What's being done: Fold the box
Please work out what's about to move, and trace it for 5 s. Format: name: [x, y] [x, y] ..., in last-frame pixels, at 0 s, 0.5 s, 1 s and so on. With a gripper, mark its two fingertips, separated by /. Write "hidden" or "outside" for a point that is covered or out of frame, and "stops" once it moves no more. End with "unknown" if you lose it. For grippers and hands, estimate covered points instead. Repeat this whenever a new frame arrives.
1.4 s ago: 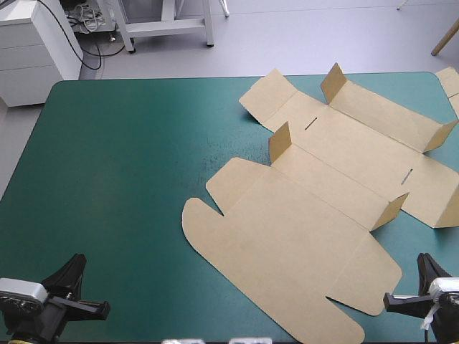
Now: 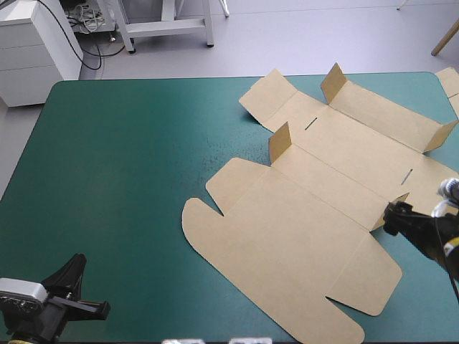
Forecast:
brown cardboard box: [327, 196] [327, 196] [327, 196] [327, 196] [300, 195] [252, 211] [234, 221] [233, 222] [231, 220] [230, 217] [229, 214]
right gripper: [387, 209]/[401, 204] [386, 210]/[399, 210] [384, 212]/[397, 216] [382, 213]/[395, 221] [362, 200]/[366, 202] [303, 171]/[307, 171] [264, 158]/[266, 155] [251, 158]/[251, 154] [248, 160]/[248, 157] [244, 153]/[244, 150] [239, 146]/[239, 142]

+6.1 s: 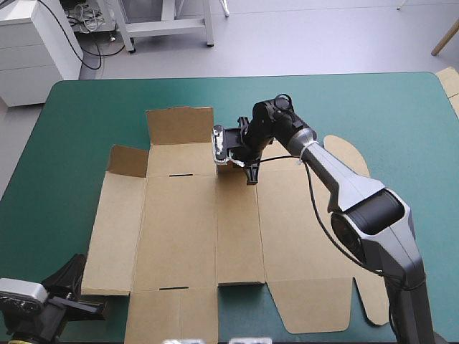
left gripper: [77, 254]/[83, 255] [77, 254]/[83, 255] [76, 254]/[84, 255] [59, 252]/[101, 257] [74, 223]/[108, 233] [106, 180]/[110, 196] [105, 197]/[99, 207] [110, 233]/[95, 238] [114, 250]/[104, 254] [118, 252]/[113, 254] [125, 254]/[115, 258]
right gripper: [237, 166]/[237, 163] [235, 152]/[225, 142] [242, 131]/[230, 117] [268, 121]/[253, 110] [307, 139]/[291, 133] [354, 172]/[336, 171] [390, 213]/[371, 213] [403, 240]/[384, 240] [400, 245]/[382, 247] stops

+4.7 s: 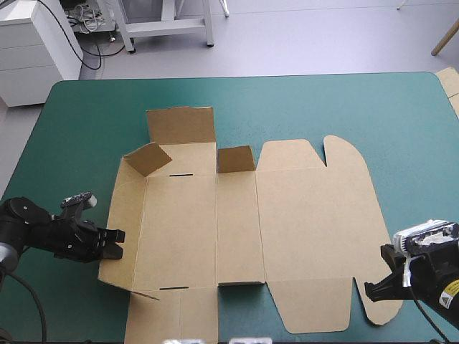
left gripper: [121, 253]/[117, 256] [127, 255]/[114, 259] [122, 230]/[107, 235] [110, 190]/[98, 197] [113, 204]/[99, 211] [117, 218]/[100, 225] [121, 231]/[103, 238] [134, 225]/[114, 232] [139, 228]/[126, 234] [141, 223]/[136, 226] [143, 199]/[139, 201]

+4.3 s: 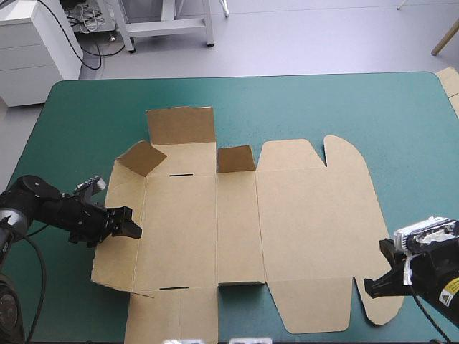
brown cardboard box: [233, 231] [231, 226] [230, 221] [230, 219] [235, 224] [242, 229] [249, 234] stops
left gripper: [141, 234]/[134, 237] [143, 209]/[137, 212] [144, 185]/[141, 187] [161, 166]/[158, 166] [199, 153]/[197, 150] [212, 157]/[211, 153] [225, 160]/[225, 157] [222, 163]/[222, 159] [223, 163]/[223, 159] [226, 166]/[226, 162] [227, 168]/[227, 163]
right gripper: [399, 239]/[381, 241] [399, 239]/[381, 241] [399, 239]/[381, 241] [399, 239]/[381, 241] [399, 239]/[381, 241] [399, 239]/[381, 241] [399, 239]/[381, 241] [408, 237]/[371, 244] [400, 225]/[350, 230] [396, 175]/[355, 178] [383, 148]/[354, 156]

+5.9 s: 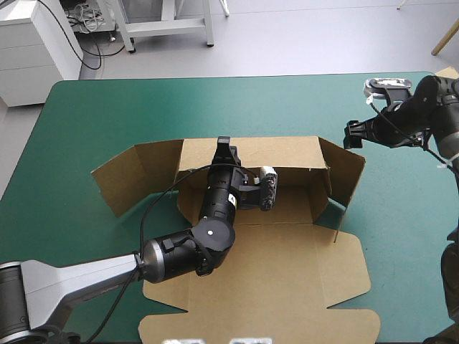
brown cardboard box: [249, 236] [248, 236] [247, 236] [246, 236] [246, 236] [245, 234] [243, 233] [243, 229] [246, 223] [250, 200] [252, 194]
left gripper: [227, 168]/[227, 163] [227, 168]/[227, 163] [227, 168]/[227, 163] [227, 168]/[227, 163] [226, 168]/[226, 163] [225, 167]/[225, 163] [224, 167]/[224, 161] [228, 172]/[230, 155] [236, 180]/[242, 146] [241, 188]/[245, 154] [201, 160]/[201, 135]
right gripper: [351, 123]/[346, 146] [350, 131]/[343, 151] [344, 154]/[335, 173] [335, 182]/[323, 198] [327, 188]/[307, 199] [329, 183]/[293, 197] [325, 181]/[302, 186] [319, 175]/[308, 176] [316, 165]/[307, 166] [318, 142]/[310, 143] [318, 136]/[311, 138]

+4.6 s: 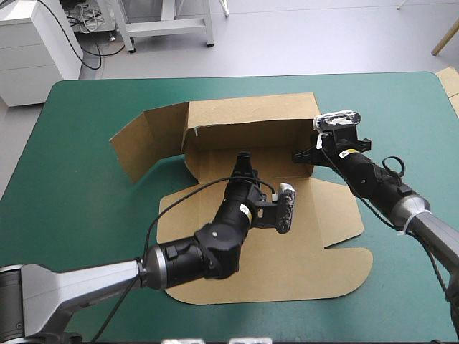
brown cardboard box: [252, 194] [252, 194] [252, 194] [250, 197] [233, 205] [245, 212] [253, 233] [258, 235] stops
left gripper: [242, 190]/[245, 156] [187, 152]/[187, 130] [98, 126]/[93, 120] [61, 151]/[59, 154] [60, 159]/[59, 163] stops
right gripper: [318, 136]/[311, 138] [318, 136]/[311, 138] [318, 136]/[311, 138] [317, 138]/[310, 139] [305, 135]/[298, 136] [318, 139]/[311, 140] [325, 166]/[318, 167] [319, 164]/[312, 165] [325, 154]/[301, 158] [338, 139]/[314, 143] [344, 132]/[323, 135]

